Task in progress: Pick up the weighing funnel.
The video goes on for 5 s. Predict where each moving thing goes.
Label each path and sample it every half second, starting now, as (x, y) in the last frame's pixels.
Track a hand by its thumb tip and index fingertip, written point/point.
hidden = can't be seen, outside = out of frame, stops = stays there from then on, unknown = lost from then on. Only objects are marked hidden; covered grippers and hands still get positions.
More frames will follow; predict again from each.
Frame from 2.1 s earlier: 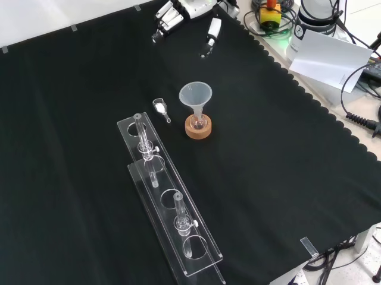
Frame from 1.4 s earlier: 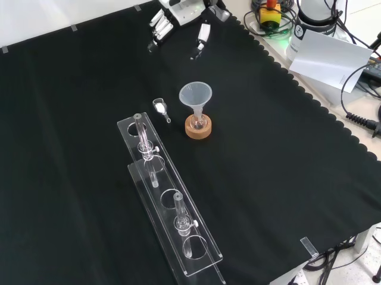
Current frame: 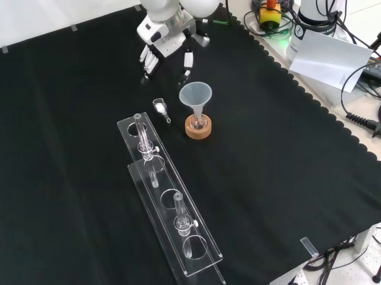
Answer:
white five-fingered robot hand: (180, 84)/(143, 83) (177, 90)/(141, 91) (177, 96)/(141, 97) (176, 98)/(141, 100) (175, 99)/(140, 101) (174, 101)/(140, 103) (172, 103)/(140, 106) (171, 105)/(141, 108) (171, 106)/(141, 110) (171, 107)/(142, 111) (171, 107)/(145, 111)

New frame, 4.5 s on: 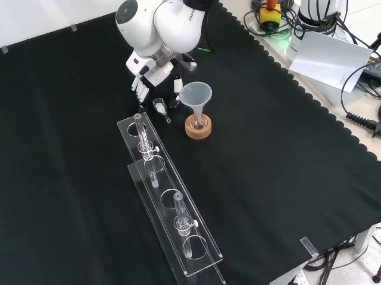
glass weighing funnel with white powder: (161, 109) (161, 109) (160, 109) (160, 109) (160, 109) (160, 109) (160, 110) (160, 110) (161, 103) (160, 94) (157, 81)
white five-fingered robot hand: (171, 107)/(142, 111) (171, 107)/(145, 111) (170, 108)/(147, 111) (170, 108)/(149, 111) (168, 107)/(149, 111) (169, 108)/(147, 111) (169, 109)/(148, 111) (168, 109)/(148, 109) (170, 102)/(151, 103) (169, 94)/(149, 92) (167, 81)/(146, 79)

